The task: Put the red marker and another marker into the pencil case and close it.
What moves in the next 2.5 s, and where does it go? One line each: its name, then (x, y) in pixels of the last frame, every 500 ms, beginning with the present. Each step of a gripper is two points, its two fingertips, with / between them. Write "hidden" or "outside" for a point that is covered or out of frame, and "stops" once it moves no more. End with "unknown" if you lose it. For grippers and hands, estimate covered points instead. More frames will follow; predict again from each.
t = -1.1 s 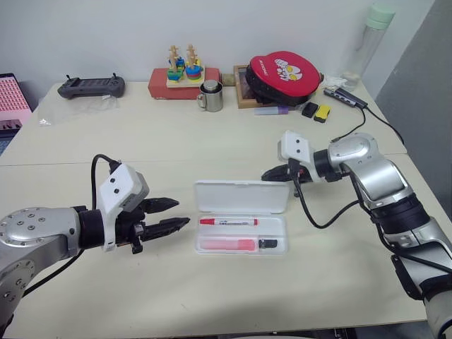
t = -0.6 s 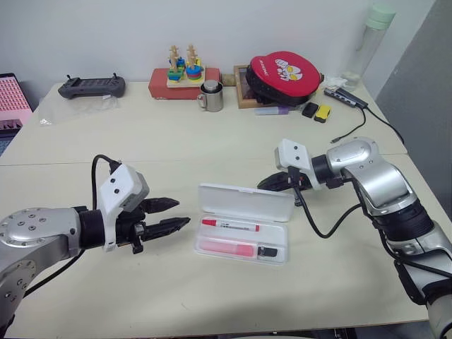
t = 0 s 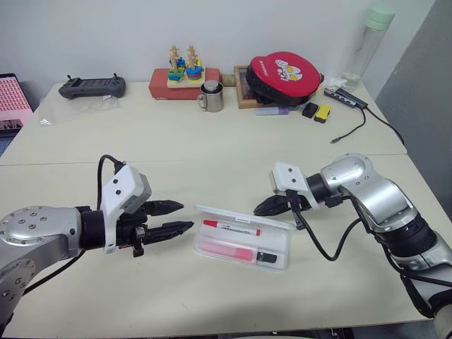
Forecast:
left gripper: (184, 206)/(194, 223) (182, 207)/(191, 225) (180, 210)/(189, 228) (179, 209)/(188, 227) (173, 203)/(186, 216) (139, 208)/(157, 212)
right gripper: (254, 211)/(254, 214) (251, 228)/(251, 231) (251, 241)/(252, 243) (248, 242)/(249, 244) (258, 209)/(259, 212) (280, 189)/(280, 192)

